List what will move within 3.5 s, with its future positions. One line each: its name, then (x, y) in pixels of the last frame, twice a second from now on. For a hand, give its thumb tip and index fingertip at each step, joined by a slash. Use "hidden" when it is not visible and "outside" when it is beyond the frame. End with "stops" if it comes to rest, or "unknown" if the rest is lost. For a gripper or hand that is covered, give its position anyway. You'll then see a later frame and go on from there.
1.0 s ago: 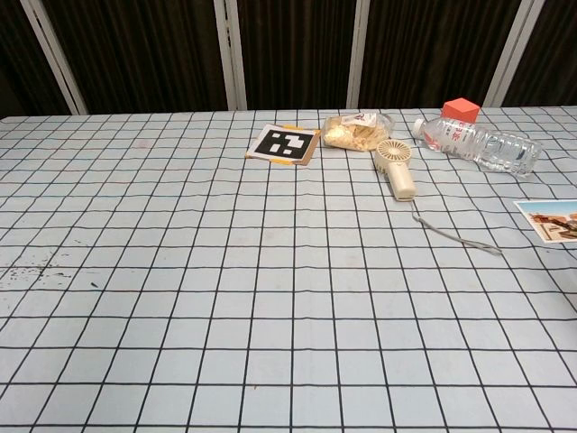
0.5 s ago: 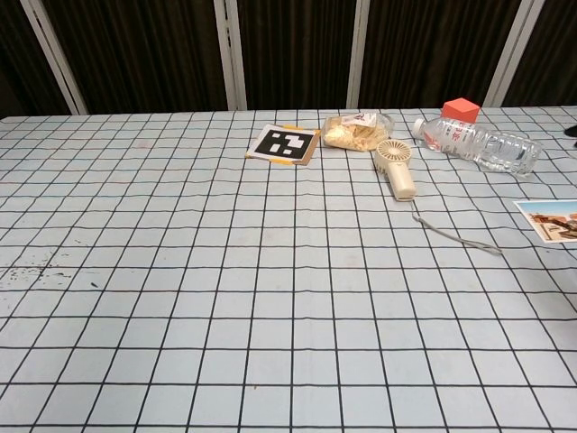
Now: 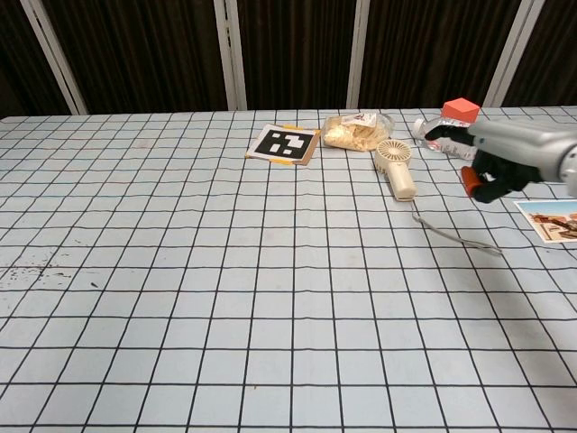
robot hand: (465, 168)/(426, 138) (410, 182)/(386, 160) (416, 180)/(393, 158) (421, 179)/(399, 158) (423, 187)/(400, 163) (426, 192)/(403, 166) (414, 154)/(389, 129) (561, 173)/(522, 110)

